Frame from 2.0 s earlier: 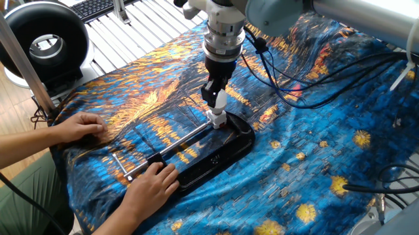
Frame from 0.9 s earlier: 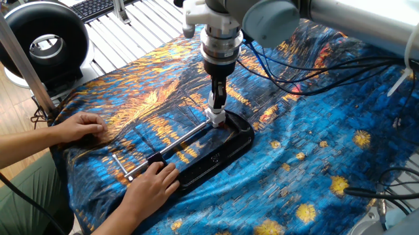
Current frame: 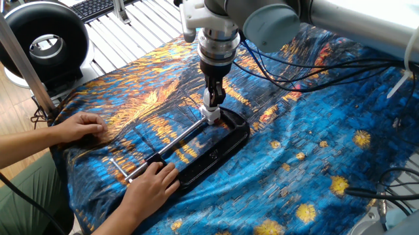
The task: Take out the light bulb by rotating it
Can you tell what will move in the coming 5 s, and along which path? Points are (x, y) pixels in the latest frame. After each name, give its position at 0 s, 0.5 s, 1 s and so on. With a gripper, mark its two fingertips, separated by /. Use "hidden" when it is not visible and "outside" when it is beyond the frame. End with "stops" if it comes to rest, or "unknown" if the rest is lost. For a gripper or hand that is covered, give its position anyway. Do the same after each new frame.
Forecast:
white light bulb: (212, 97) (210, 96) (208, 94) (207, 92) (207, 92) (204, 91) (206, 92) (210, 95) (215, 99) stops
white bulb socket: (210, 114) (208, 112) (206, 110) (204, 108) (204, 108) (204, 108) (206, 110) (211, 114) (215, 117) stops
gripper: (211, 96)/(210, 92) (208, 94)/(207, 90) (213, 96)/(204, 79) (214, 96)/(202, 76) (214, 97)/(201, 76) (215, 98)/(201, 75) (217, 98)/(202, 75) (220, 99)/(215, 75) (216, 104)/(223, 86) (212, 104)/(225, 90) (212, 104)/(225, 92)

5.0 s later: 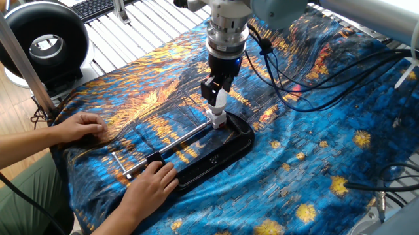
gripper: (212, 104)/(225, 92) (213, 105)/(225, 94) (214, 105)/(224, 96) (215, 104)/(223, 98) (215, 102)/(220, 97) (212, 101)/(216, 95) (215, 100)/(216, 94) (218, 100)/(217, 94) (220, 98)/(219, 92) stops

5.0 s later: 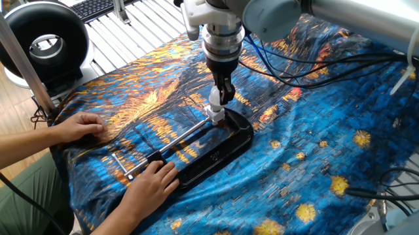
white light bulb: (217, 97) (213, 95) stops
gripper: (221, 95)/(220, 91) (220, 100)/(214, 83) (225, 102)/(217, 81) (224, 109)/(224, 90) (217, 113)/(224, 96) (215, 110)/(223, 95) (217, 107)/(227, 93) stops

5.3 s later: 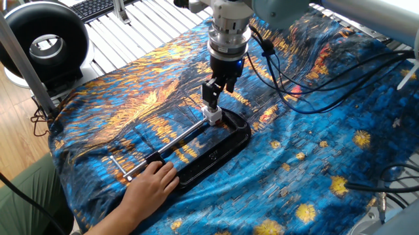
white light bulb: (210, 96) (210, 96) (211, 96) (211, 96) (211, 96) (211, 95) (213, 95) (216, 94) (225, 86) (230, 84) (228, 89)
gripper: (213, 107)/(228, 93) (212, 106)/(227, 93) (209, 103)/(225, 90) (201, 98)/(217, 85) (199, 96)/(212, 83) (204, 97)/(213, 88) (209, 95)/(215, 90) (213, 92)/(218, 87) (222, 85)/(227, 78) (225, 86)/(233, 75) (226, 91)/(235, 76)

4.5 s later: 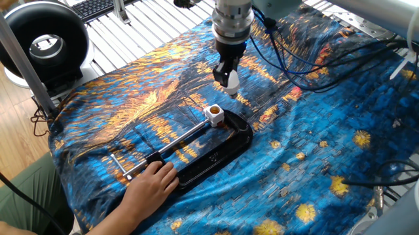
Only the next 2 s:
white light bulb: (230, 84) (228, 89) (210, 91) stops

